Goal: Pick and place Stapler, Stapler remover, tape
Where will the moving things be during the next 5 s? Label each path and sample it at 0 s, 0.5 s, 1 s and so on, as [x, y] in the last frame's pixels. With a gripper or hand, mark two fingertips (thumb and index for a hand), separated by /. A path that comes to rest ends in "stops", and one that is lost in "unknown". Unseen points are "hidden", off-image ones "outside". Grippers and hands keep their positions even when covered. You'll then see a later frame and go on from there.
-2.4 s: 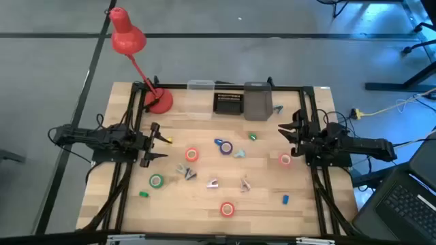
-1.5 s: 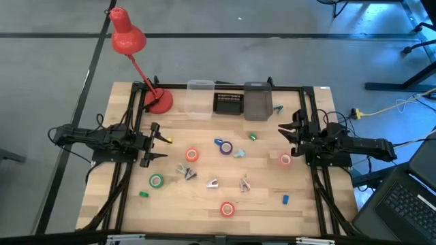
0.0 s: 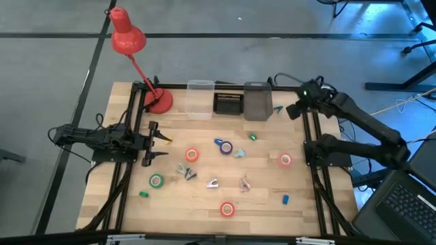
robot's left gripper: [172, 141]/[170, 152] [168, 116]/[171, 125] [163, 110]/[168, 118] [163, 110]/[168, 118] [163, 111]/[168, 118] [165, 113]/[169, 121] stops
robot's right gripper: [298, 103]/[301, 102] [284, 105]/[286, 104] [282, 113]/[283, 110] [279, 105]/[280, 101] [280, 110]/[281, 107] [279, 108]/[279, 105] [276, 109]/[277, 106] [278, 106]/[278, 106] [280, 102]/[280, 102] [278, 107]/[280, 102] [278, 108]/[280, 102]

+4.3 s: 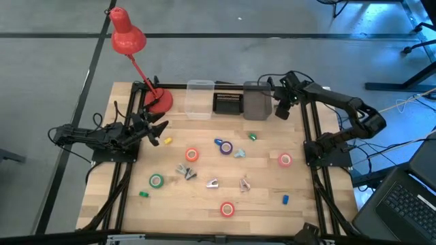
robot's right gripper: [279, 106]/[281, 102] [277, 106]/[279, 101] [278, 106]/[279, 104] [279, 102]/[279, 102] [278, 96]/[278, 96] [265, 93]/[265, 93] [259, 93]/[259, 93] [259, 94]/[259, 94] [254, 93]/[255, 90] [252, 124]/[252, 122] [255, 126]/[256, 123]

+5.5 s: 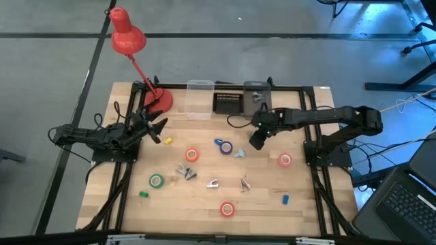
green mini stapler: [253, 137] [253, 137] hidden hidden hidden hidden hidden hidden hidden [223, 101] [223, 101]
robot's right gripper: [254, 137]/[257, 133] [251, 140]/[255, 134] [250, 141]/[254, 135] [250, 141]/[251, 139] [232, 134]/[233, 132] [229, 103]/[230, 101] [226, 101]/[227, 99] [223, 102]/[224, 100] [220, 103]/[223, 96] [220, 99]/[224, 91] [240, 117]/[242, 107]

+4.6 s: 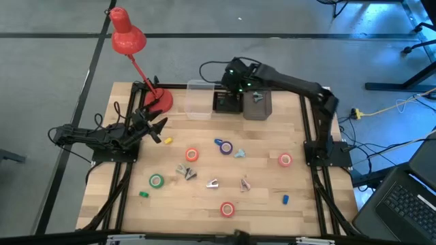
green tape roll: [157, 181] [157, 181] [157, 181] [157, 181] [157, 181] [157, 181] hidden hidden [196, 133] [202, 102] [202, 92]
robot's left gripper: [163, 111]/[168, 118] [163, 111]/[168, 118] [169, 119]/[171, 129] [176, 142]/[177, 151] [169, 165]/[168, 173] [158, 167]/[158, 175] [158, 171]/[158, 179] [157, 175]/[157, 176] [190, 137]/[191, 138] [201, 92]/[201, 93] [199, 88]/[200, 89]
robot's right gripper: [224, 101]/[227, 92] [243, 122]/[244, 111] [257, 131]/[257, 119] stops

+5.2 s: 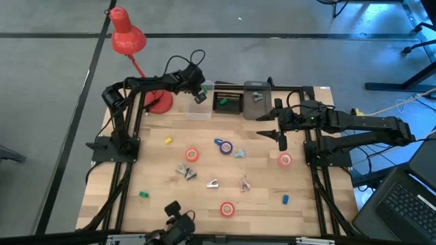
green tape roll: [202, 91] [200, 94] hidden hidden [197, 99] stops
hand on the left: outside outside [173, 229]/[167, 223] outside outside outside outside outside outside [206, 244]/[208, 235] [209, 243]/[208, 231]
robot's left gripper: [199, 87]/[199, 88] [197, 91]/[198, 92] [202, 87]/[205, 93] [211, 121]/[212, 127] [216, 133]/[214, 142] [219, 139]/[216, 147] [220, 137]/[217, 144] [217, 139]/[216, 141] [231, 114]/[231, 116] [229, 100]/[229, 102] [227, 102]/[227, 104]

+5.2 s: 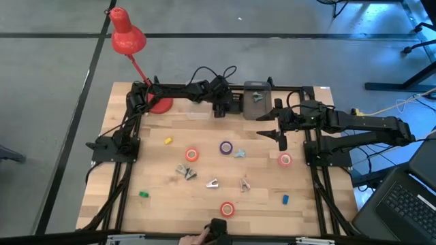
robot's left gripper: [228, 99]/[228, 105] [232, 97]/[233, 106] [221, 114]/[219, 124] [192, 120]/[192, 131] [184, 116]/[186, 125] stops
robot's right gripper: [257, 132]/[256, 120] [257, 132]/[256, 120] [257, 132]/[256, 120] [256, 131]/[256, 119] [250, 142]/[250, 132] [247, 151]/[248, 141] [246, 159]/[246, 149] [244, 157]/[244, 152] [245, 152]/[245, 152] [263, 113]/[263, 113] [263, 101]/[263, 101]

